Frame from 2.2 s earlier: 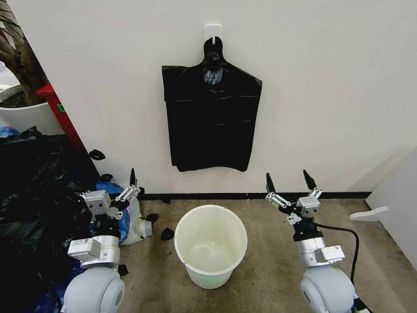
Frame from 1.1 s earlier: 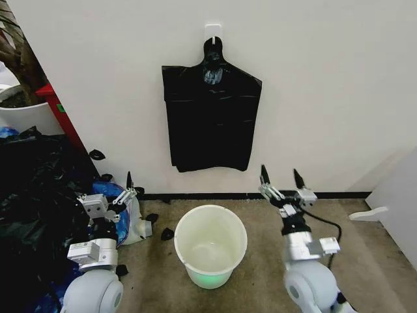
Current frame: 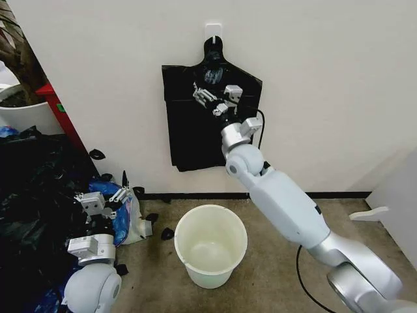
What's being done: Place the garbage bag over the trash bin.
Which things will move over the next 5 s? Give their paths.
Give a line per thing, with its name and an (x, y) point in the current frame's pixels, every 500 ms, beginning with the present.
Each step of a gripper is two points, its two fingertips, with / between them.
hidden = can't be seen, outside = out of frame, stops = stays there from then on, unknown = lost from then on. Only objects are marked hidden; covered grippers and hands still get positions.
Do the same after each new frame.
black garbage bag: (211, 113) (211, 113) (210, 112) (210, 113) (210, 113) (209, 121) (207, 127) (209, 122) (211, 120) stops
robot's right gripper: (222, 75)/(197, 74) (223, 72)/(203, 72) (215, 70)/(205, 70) (211, 75)/(211, 75) (203, 136)/(203, 136) (197, 183)/(197, 183) (188, 204)/(188, 204) (211, 183)/(202, 190) (243, 154)/(219, 163) (240, 149)/(222, 154) (246, 143)/(224, 148)

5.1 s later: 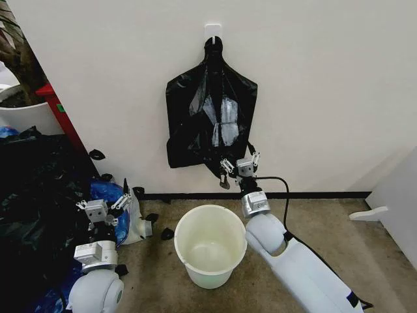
black garbage bag: (212, 119) (212, 119) (211, 118) (211, 118) (211, 118) (211, 118) (209, 119) (209, 134) (210, 158) (212, 182) (213, 198)
robot's left gripper: (91, 185)/(123, 180) (90, 185)/(123, 180) (111, 157)/(141, 158) (165, 126)/(192, 144) (181, 130)/(201, 151) (182, 134)/(191, 143) (175, 129)/(175, 129) (172, 143)/(172, 143) (165, 121)/(165, 121) (172, 136)/(172, 136) (180, 160)/(180, 160)
robot's right gripper: (244, 141)/(224, 146) (237, 137)/(225, 140) (228, 133)/(228, 133) (213, 132)/(212, 132) (214, 132)/(214, 132) (214, 134)/(214, 134) (219, 136)/(219, 136) (234, 167)/(234, 167) (260, 158)/(260, 158) (261, 153)/(260, 154) (243, 179)/(243, 179)

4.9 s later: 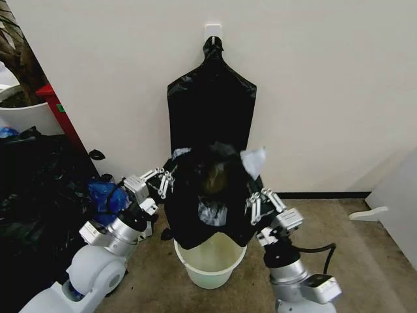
black garbage bag: (214, 194) (211, 215) (218, 221) (216, 224) (215, 232) (216, 244) (214, 250) (213, 255) (210, 256) stops
robot's left gripper: (179, 155)/(179, 155) (177, 179)/(177, 179) (193, 186)/(193, 186) (199, 196)/(199, 196) (187, 205)/(188, 205) (174, 231)/(175, 231) (171, 246)/(172, 246) (168, 256)/(168, 256) (169, 261)/(169, 261) (165, 261)/(168, 262) (149, 259)/(165, 263)
robot's right gripper: (247, 171)/(247, 171) (245, 199)/(245, 199) (251, 207)/(251, 207) (250, 193)/(250, 193) (249, 224)/(249, 224) (255, 267)/(255, 267) (247, 277)/(247, 277) (248, 282)/(248, 282) (244, 277)/(244, 277) (241, 272)/(237, 274) (257, 278)/(239, 284)

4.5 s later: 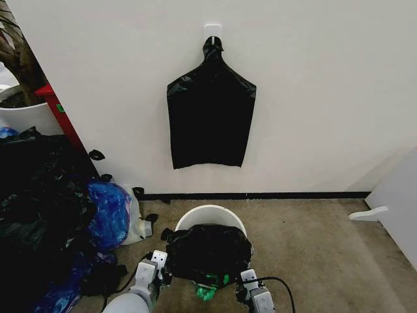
black garbage bag: (209, 258) (209, 257) (208, 256) (208, 256) (208, 256) (209, 256) (197, 251) (208, 220) (209, 223) stops
white trash bin: (210, 246) (210, 246) (210, 246) (210, 246) (210, 246) (211, 246) (206, 241) (223, 220) (222, 226) (220, 229) (220, 229)
robot's left gripper: (165, 261)/(168, 262) (149, 259)/(165, 263) (135, 242)/(165, 245) (142, 205)/(170, 202) (132, 197)/(159, 190) (127, 194)/(152, 185) (124, 198)/(149, 189) (125, 201)/(151, 192) (123, 201)/(149, 192) (125, 201)/(151, 194) (124, 204)/(150, 197)
robot's right gripper: (241, 272)/(237, 274) (257, 278)/(239, 284) (274, 234)/(244, 240) (246, 190)/(225, 200) (240, 202)/(223, 215) (231, 210)/(222, 217) (230, 215)/(229, 215) (255, 210)/(254, 210) (253, 224)/(251, 223) (255, 209)/(239, 204) (250, 208)/(229, 208)

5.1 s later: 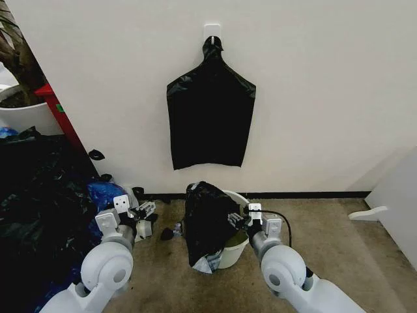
black garbage bag: (208, 226) (208, 226) (211, 224) (213, 223) (214, 223) (213, 221) (211, 215) (208, 208) (205, 202) (202, 203) (200, 207)
white trash bin: (220, 229) (220, 229) (220, 229) (220, 229) (221, 229) (219, 227) (215, 221) (211, 214) (206, 206) (203, 207) (202, 210)
robot's left gripper: (123, 204)/(149, 197) (126, 206)/(151, 198) (154, 203)/(176, 196) (186, 212)/(208, 213) (192, 215)/(208, 216) (192, 217)/(195, 217) (184, 205)/(185, 205) (184, 196)/(185, 196) (178, 179)/(179, 179) (172, 176)/(173, 176) (180, 182)/(181, 182)
robot's right gripper: (245, 207)/(228, 208) (234, 208)/(230, 208) (237, 204)/(237, 204) (243, 199)/(243, 199) (242, 201)/(242, 201) (243, 201)/(243, 201) (249, 195)/(249, 195) (253, 205)/(253, 205) (245, 226)/(243, 226) (256, 201)/(244, 210) (253, 186)/(233, 201)

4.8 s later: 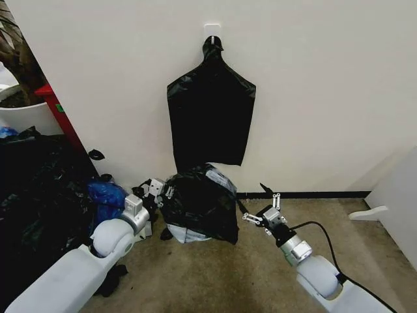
black garbage bag: (199, 205) (201, 210) (203, 215) (204, 216) (205, 217) (208, 216) (210, 211) (206, 197) (210, 199) (215, 200) (217, 203)
white trash bin: (201, 208) (203, 213) (205, 217) (206, 220) (208, 222) (210, 221) (210, 216) (206, 202) (211, 204) (215, 206) (216, 209)
robot's left gripper: (176, 178)/(177, 179) (181, 184)/(182, 184) (182, 184)/(183, 185) (183, 186)/(184, 186) (185, 192)/(185, 192) (186, 191)/(187, 191) (187, 184)/(187, 185) (175, 178)/(176, 178) (182, 181)/(183, 181) (186, 179)/(187, 179) (188, 182)/(188, 182)
robot's right gripper: (258, 185)/(238, 199) (245, 189)/(233, 198) (241, 194)/(231, 203) (238, 195)/(233, 200) (236, 194)/(236, 194) (247, 195)/(247, 195) (252, 199)/(251, 200) (265, 200)/(251, 205) (232, 219)/(210, 241) (227, 225)/(212, 242) (223, 227)/(210, 245)

